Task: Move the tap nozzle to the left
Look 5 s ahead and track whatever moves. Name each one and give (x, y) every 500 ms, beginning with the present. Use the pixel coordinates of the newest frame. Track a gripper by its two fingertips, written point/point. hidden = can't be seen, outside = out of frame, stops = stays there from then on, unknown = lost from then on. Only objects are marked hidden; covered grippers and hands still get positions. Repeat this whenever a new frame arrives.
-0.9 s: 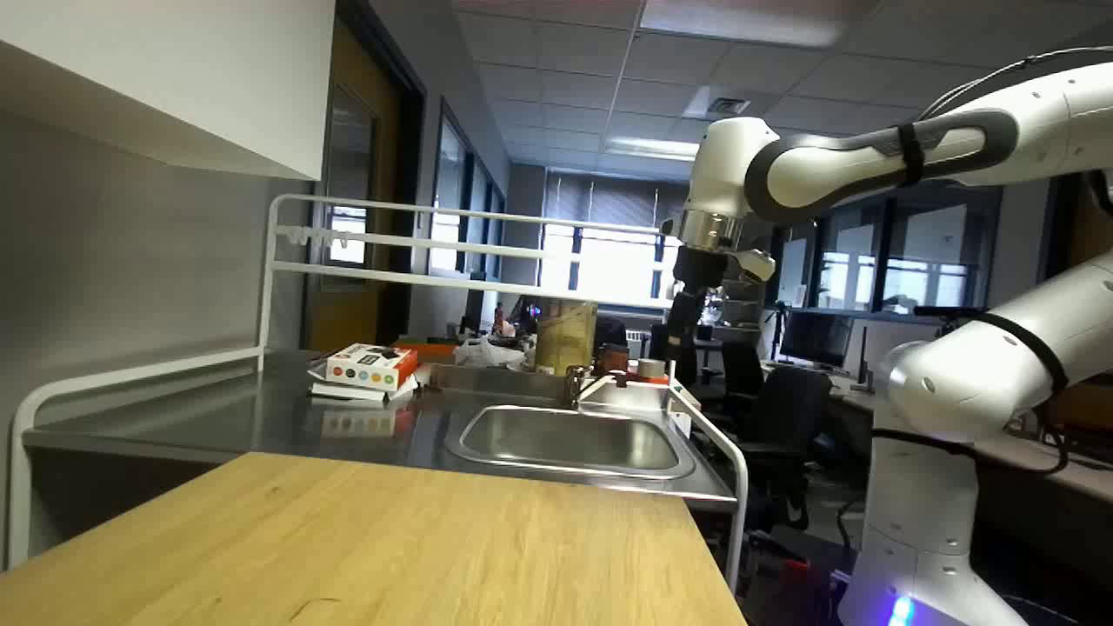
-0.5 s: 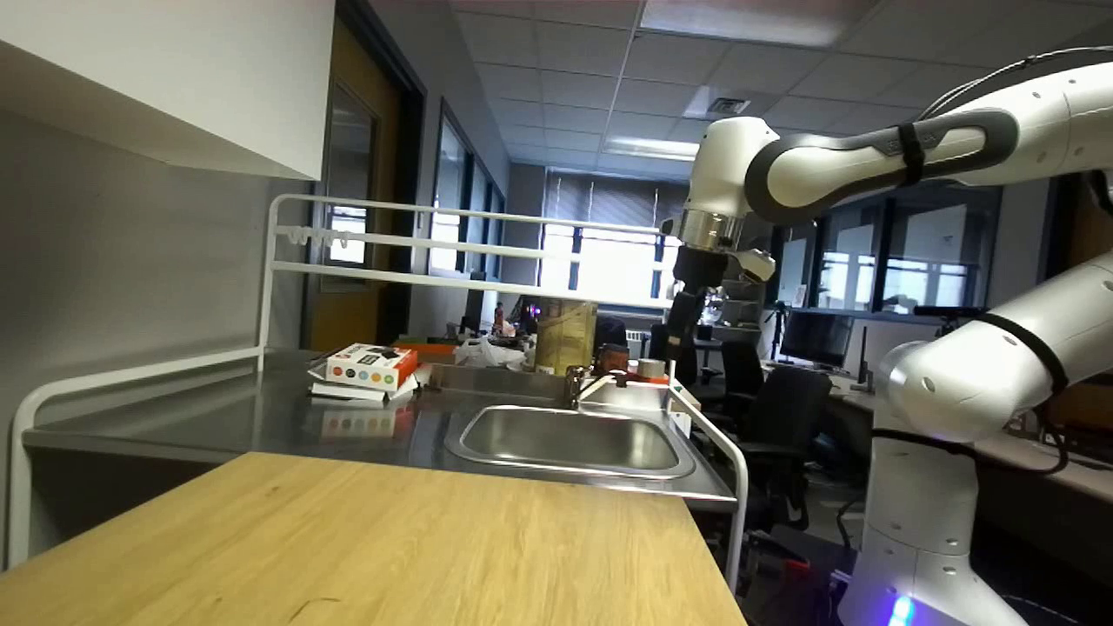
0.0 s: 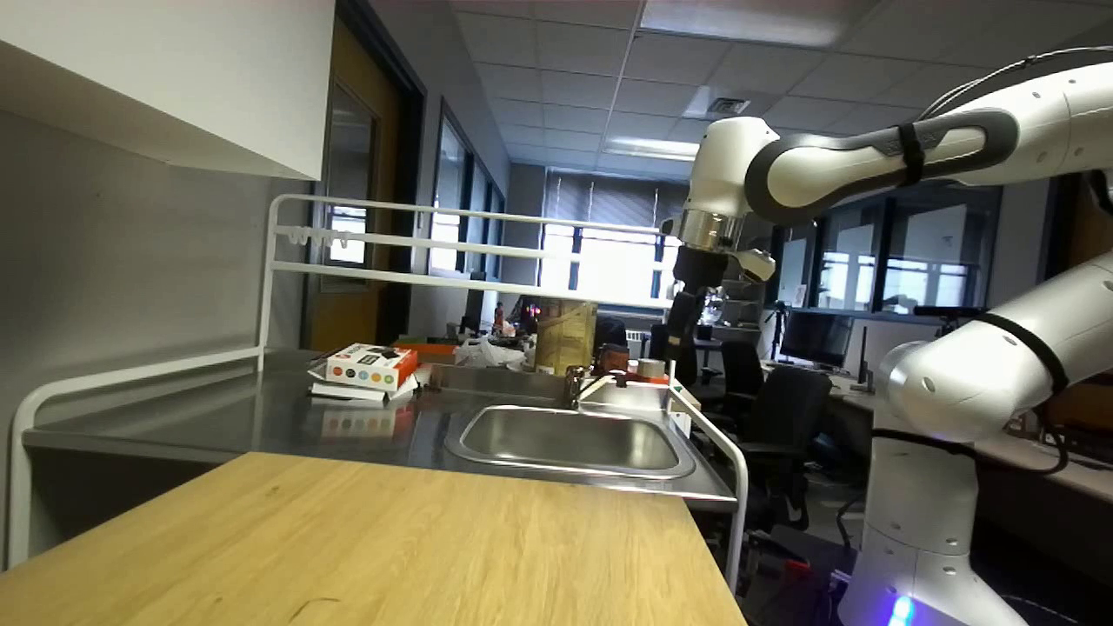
gripper: (682, 343)/(671, 355) (681, 345)/(670, 357) (671, 346)/(654, 355) (657, 345)/(629, 349) (648, 345)/(612, 342) (629, 346)/(592, 341) (624, 368)/(587, 365) (626, 389)/(595, 388) (617, 393)/(607, 393) (614, 393)/(610, 393) (607, 392)/(603, 392)

